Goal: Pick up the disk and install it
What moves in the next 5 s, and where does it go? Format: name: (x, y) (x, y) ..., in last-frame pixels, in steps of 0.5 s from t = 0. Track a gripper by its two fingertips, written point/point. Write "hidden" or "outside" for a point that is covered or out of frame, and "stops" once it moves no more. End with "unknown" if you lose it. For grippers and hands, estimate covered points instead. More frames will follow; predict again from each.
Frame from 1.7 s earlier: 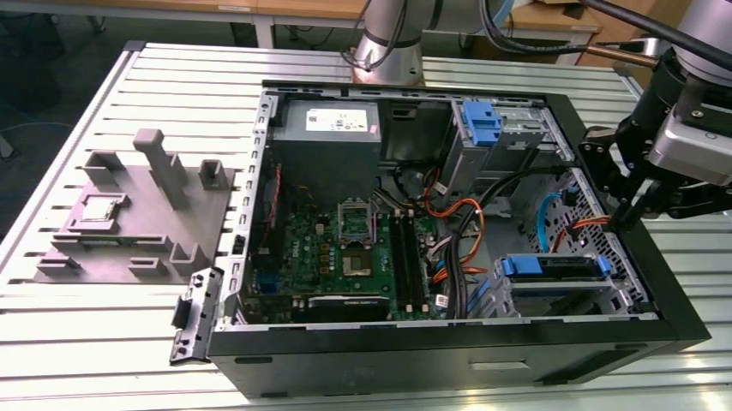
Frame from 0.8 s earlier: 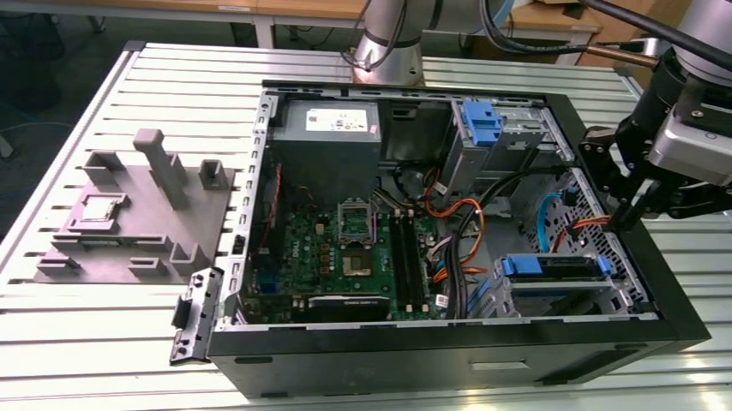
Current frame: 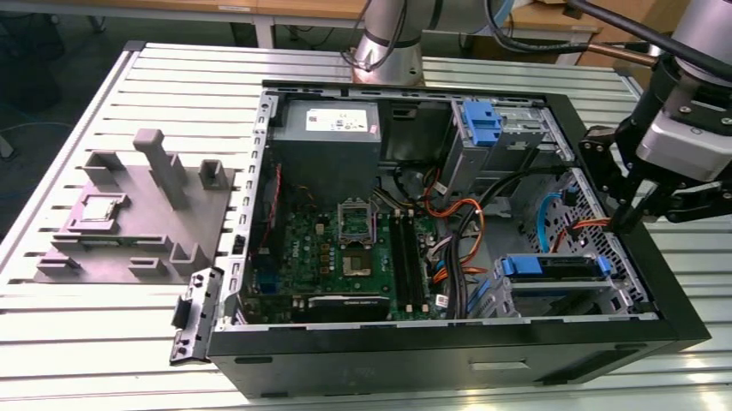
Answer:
gripper: (618, 224)/(626, 228) (608, 225)/(615, 228) (606, 225)/(614, 229) (607, 228)/(614, 231) (607, 228)/(614, 232) (607, 229)/(614, 233) (606, 231)/(612, 236) (600, 233)/(606, 237) (599, 235)/(605, 240) (598, 238)/(603, 243) (596, 241)/(601, 246)

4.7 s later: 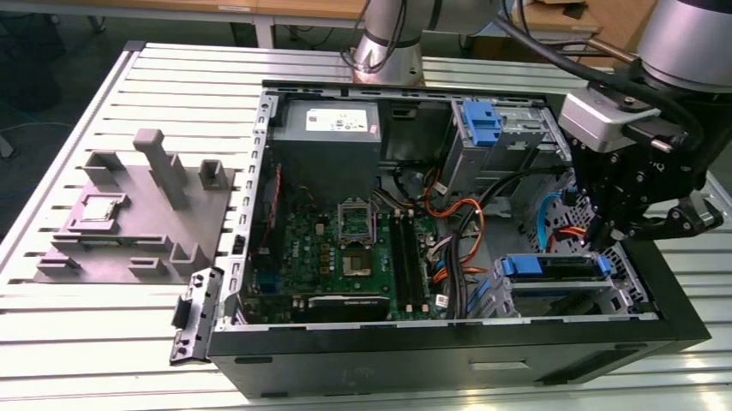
gripper: (597, 239)/(602, 245) (596, 242)/(601, 247) (589, 245)/(594, 250) (589, 247)/(594, 252) (590, 246)/(595, 251) (585, 248)/(590, 254) (582, 250)/(587, 256) stops

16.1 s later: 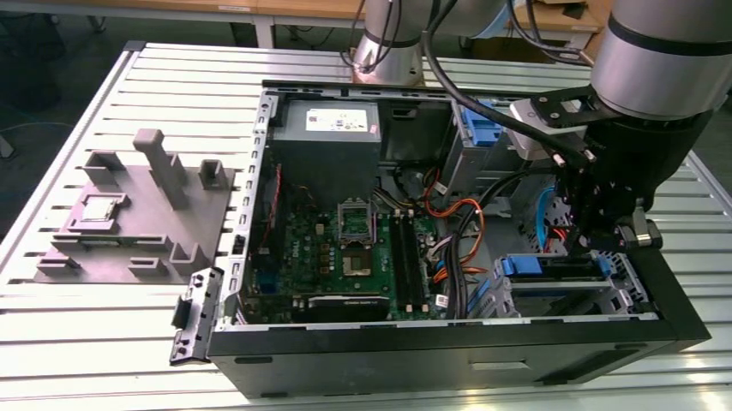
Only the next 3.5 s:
gripper: (578, 249)/(578, 249) (577, 249)/(578, 249) (577, 249)/(577, 249) (573, 247)/(574, 247) (578, 239)/(579, 240) (583, 232)/(584, 233) (576, 232)/(576, 233) (571, 231)/(572, 232)

